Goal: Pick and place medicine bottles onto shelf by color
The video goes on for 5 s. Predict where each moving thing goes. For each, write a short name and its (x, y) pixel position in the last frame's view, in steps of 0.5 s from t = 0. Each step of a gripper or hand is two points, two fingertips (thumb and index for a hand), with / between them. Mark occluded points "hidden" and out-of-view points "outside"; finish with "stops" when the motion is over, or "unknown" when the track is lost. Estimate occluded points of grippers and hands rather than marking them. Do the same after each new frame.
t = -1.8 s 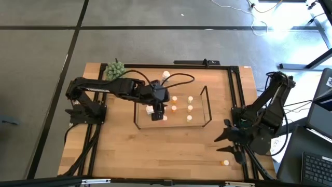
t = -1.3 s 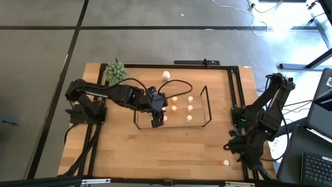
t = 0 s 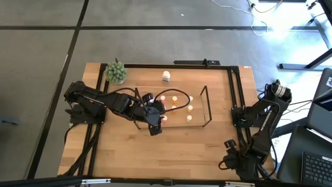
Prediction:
orange bottle with white cap: hidden hidden (225, 163) hidden hidden hidden (192, 134) (181, 121) hidden hidden hidden
robot's right gripper: (231, 167)/(228, 159) (229, 166)/(226, 159) (228, 167)/(225, 160) (226, 165)/(224, 159) (225, 164)/(223, 159) (214, 156)/(213, 152) (191, 136)/(190, 131) (179, 122)/(179, 118) (177, 121)/(177, 118) stops

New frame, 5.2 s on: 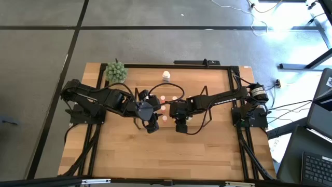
human hand: outside outside outside outside outside outside outside (151, 173)/(148, 168) (151, 172)/(149, 167) (152, 170)/(149, 165) (154, 167)/(151, 162)
robot's left gripper: (161, 108)/(163, 114) (161, 109)/(163, 114) (161, 109)/(163, 114) (161, 108)/(163, 113) (159, 86)/(161, 91) (153, 67)/(153, 72) (157, 67)/(156, 71) (167, 73)/(167, 77) (166, 73)/(166, 77) (166, 73)/(166, 77) (168, 68)/(166, 77)
robot's right gripper: (175, 122)/(175, 118) (175, 122)/(175, 118) (175, 123)/(176, 116) (178, 119)/(179, 112) (189, 116)/(187, 107) (187, 96)/(189, 88) (192, 74)/(198, 68) (194, 71)/(200, 65) (192, 75)/(197, 68) (191, 78)/(195, 71) (191, 78)/(195, 71)

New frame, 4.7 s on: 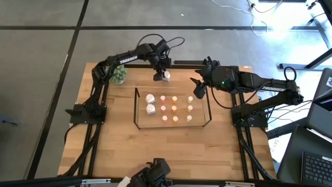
white medicine bottle: (166, 77) (166, 77) (166, 77) (166, 77) (166, 77) (165, 78) (162, 87) (159, 96) (157, 105) hidden hidden
human hand: (153, 169)/(149, 164) (154, 166)/(151, 161) (156, 164)/(153, 158) (157, 166)/(154, 160) (157, 168)/(154, 163) (154, 170)/(151, 166) outside outside outside outside outside
robot's left gripper: (166, 71)/(166, 77) (167, 68)/(165, 77) (168, 69)/(166, 78) (168, 72)/(166, 81) (168, 73)/(167, 80) (166, 75)/(166, 79) (161, 71)/(161, 75) (151, 71)/(153, 76) (155, 98)/(157, 104) (150, 116)/(153, 122) (149, 119)/(151, 124)
robot's right gripper: (191, 78)/(195, 71) (191, 78)/(195, 71) (191, 78)/(195, 71) (191, 78)/(195, 71) (191, 78)/(195, 71) (191, 78)/(195, 71) (190, 78)/(195, 71) (190, 78)/(195, 71) (190, 78)/(194, 71) (187, 98)/(187, 89) (189, 103)/(187, 95)

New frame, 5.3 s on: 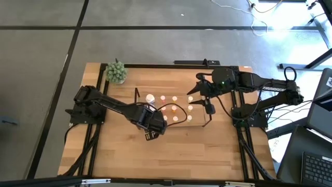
robot's left gripper: (151, 119)/(153, 125) (153, 119)/(154, 125) (154, 119)/(155, 125) (154, 119)/(155, 125) (152, 118)/(153, 124) (152, 117)/(153, 125) (150, 114)/(152, 124) (149, 111)/(151, 122) (144, 105)/(148, 115) (132, 92)/(133, 95) (123, 89)/(123, 89)

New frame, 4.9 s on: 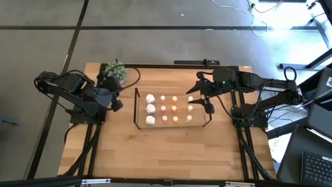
robot's left gripper: (125, 89)/(125, 89) (119, 89)/(119, 89) (117, 89)/(117, 89) (112, 85)/(112, 85) (111, 85)/(111, 85) (118, 90)/(118, 90) (124, 95)/(124, 95) (129, 101)/(129, 101) (131, 103)/(131, 103) stops
robot's right gripper: (188, 102)/(186, 94) (190, 100)/(190, 98) (212, 94)/(212, 94) (229, 91)/(229, 91) (236, 92)/(236, 92) (223, 95)/(223, 95) (211, 101)/(211, 101) (209, 104)/(209, 104) stops

